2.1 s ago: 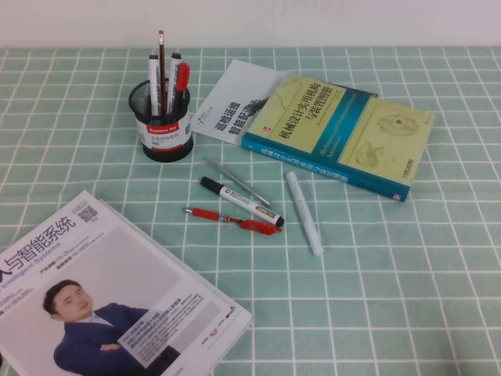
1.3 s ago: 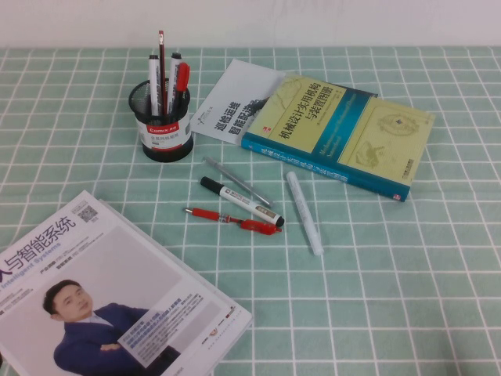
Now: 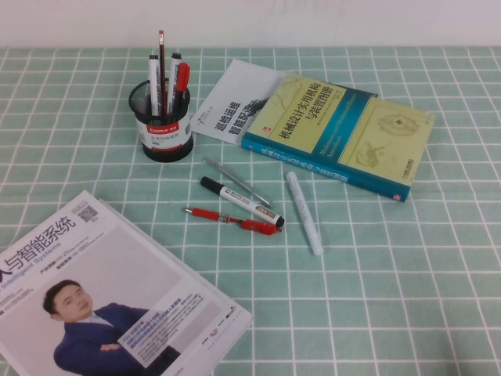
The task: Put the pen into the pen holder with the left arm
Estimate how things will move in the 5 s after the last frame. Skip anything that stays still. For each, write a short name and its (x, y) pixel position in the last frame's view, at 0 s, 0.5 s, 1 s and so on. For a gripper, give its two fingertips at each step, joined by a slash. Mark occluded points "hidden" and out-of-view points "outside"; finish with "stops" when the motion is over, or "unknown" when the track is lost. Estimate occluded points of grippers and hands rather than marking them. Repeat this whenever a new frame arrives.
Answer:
red retractable pen: (233, 220) (233, 220) (233, 220) (233, 220) (233, 220) (233, 220) (233, 220) (233, 220) (230, 223) (233, 191) (251, 97)
robot's left gripper: outside (50, 219)/(50, 219) (166, 182)/(166, 182) (224, 167)/(224, 167) (248, 207)/(248, 207) (250, 199)/(246, 218) (248, 215)/(244, 236) (242, 215)/(239, 232) (239, 223)/(238, 230) (233, 208)/(233, 213) (264, 96)/(268, 101)

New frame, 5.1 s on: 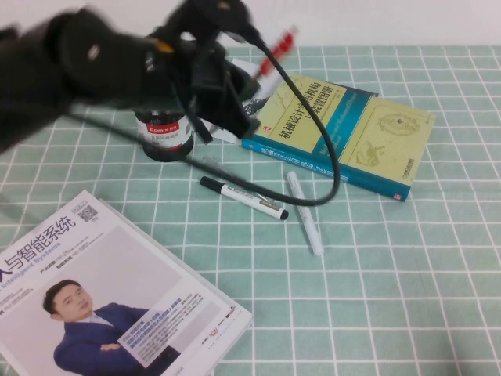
red retractable pen: (254, 78) (224, 89) (170, 52) (158, 40) (163, 45) (152, 51) (143, 58) (146, 70) (151, 97) stops
robot's left gripper: (255, 76)/(260, 80) (224, 92)/(229, 95) (178, 54)/(183, 55) (172, 25)/(178, 26) (173, 44)/(178, 45) (151, 45)/(156, 45) (154, 59)/(159, 59) (156, 66)/(161, 66) (147, 64)/(169, 65) outside (24, 94)/(24, 94)

